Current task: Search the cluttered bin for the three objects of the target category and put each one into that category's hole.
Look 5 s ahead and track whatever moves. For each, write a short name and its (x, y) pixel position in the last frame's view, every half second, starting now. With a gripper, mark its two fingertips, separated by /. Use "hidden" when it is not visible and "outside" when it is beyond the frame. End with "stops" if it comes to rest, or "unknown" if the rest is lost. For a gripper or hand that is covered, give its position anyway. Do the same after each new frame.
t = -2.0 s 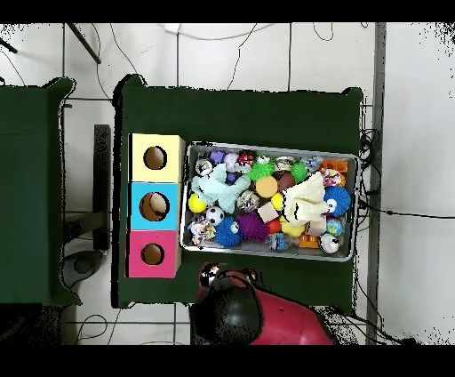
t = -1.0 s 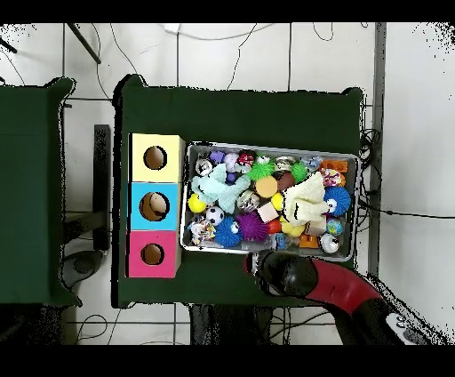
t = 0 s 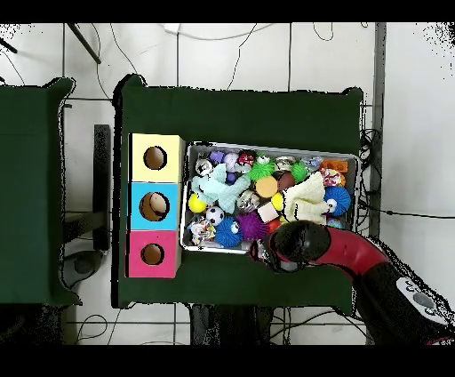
gripper: (252, 255)/(264, 255) (254, 251)/(266, 251) (276, 233)/(290, 232) (287, 214)/(302, 213) (289, 193)/(304, 193) (293, 181)/(307, 181) (299, 177)/(299, 177) (298, 178)/(298, 178) (290, 180)/(305, 180) (293, 188)/(307, 188) (300, 197)/(314, 197)

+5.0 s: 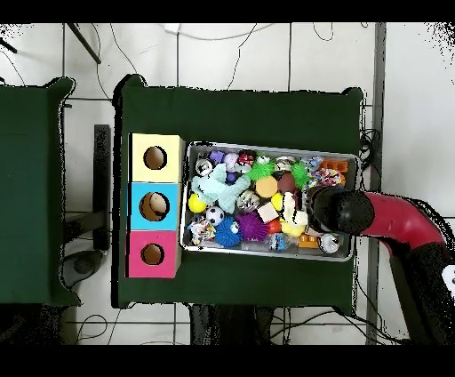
pale yellow cloth: (306, 207) (302, 210) (300, 211) (296, 213) (296, 214) (297, 216) (298, 219) (298, 219) (293, 221) (288, 221) (287, 222)
gripper: (300, 197)/(314, 197) (298, 196)/(298, 196) (295, 197)/(295, 197) (284, 199)/(297, 197) (286, 201)/(299, 199) (293, 212)/(307, 211) (288, 223)/(302, 221) (281, 227)/(295, 225) (265, 231)/(278, 228) (261, 229)/(261, 229) (266, 227)/(266, 227)

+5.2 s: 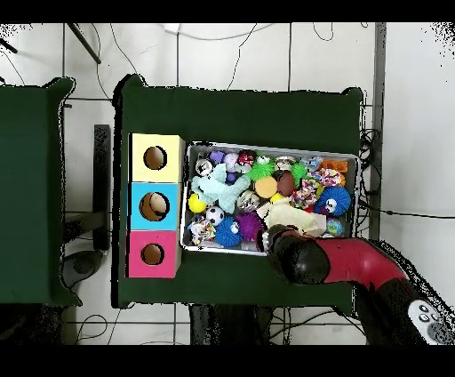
pale yellow cloth: (288, 223) (275, 224) (257, 216) (251, 210) (252, 212) stops
gripper: (271, 229)/(271, 229) (275, 236)/(275, 236) (261, 237)/(261, 237) (247, 232)/(265, 230) (242, 225)/(262, 223) (254, 205)/(272, 204) (257, 203)/(274, 203) (259, 231)/(274, 231) (271, 250)/(286, 252) (277, 262)/(290, 268) (284, 274)/(295, 283)

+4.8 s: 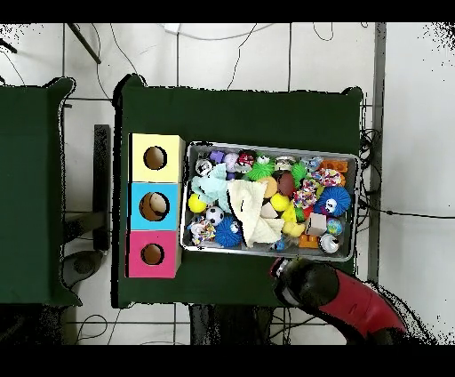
gripper: (282, 272)/(294, 280) (283, 277)/(294, 286) (285, 271)/(296, 280) (290, 265)/(301, 273) (290, 265)/(301, 274) (292, 265)/(304, 273) (297, 256)/(309, 265) (300, 243)/(312, 251) (302, 230)/(315, 238) (298, 222)/(310, 229) (295, 221)/(307, 228)

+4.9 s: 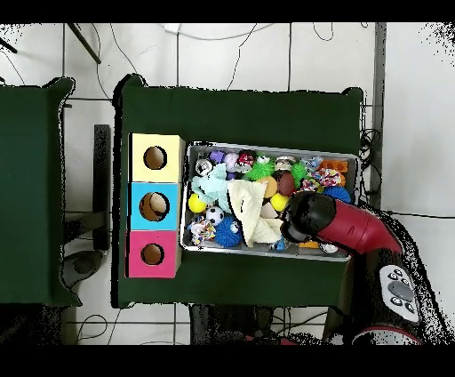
gripper: (295, 221)/(308, 228) (294, 221)/(307, 229) (296, 220)/(308, 227) (294, 224)/(305, 231) (288, 232)/(300, 240) (287, 234)/(298, 241) (286, 234)/(298, 241) (286, 233)/(297, 241) (286, 233)/(297, 240) (287, 232)/(298, 239) (290, 233)/(301, 241)

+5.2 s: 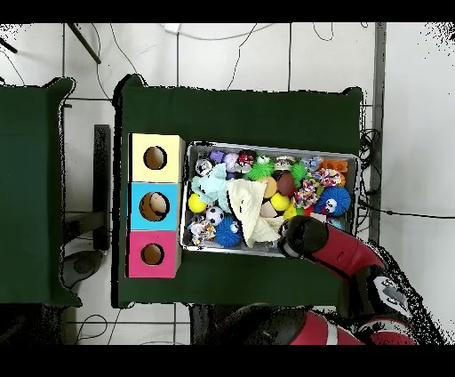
gripper: (290, 233)/(301, 241) (289, 234)/(300, 242) (296, 234)/(296, 234) (296, 234)/(296, 234) (290, 230)/(298, 235) (289, 228)/(300, 236) (291, 226)/(302, 234) (294, 218)/(306, 225) (295, 198)/(307, 202) (286, 190)/(298, 192) (282, 200)/(296, 201)

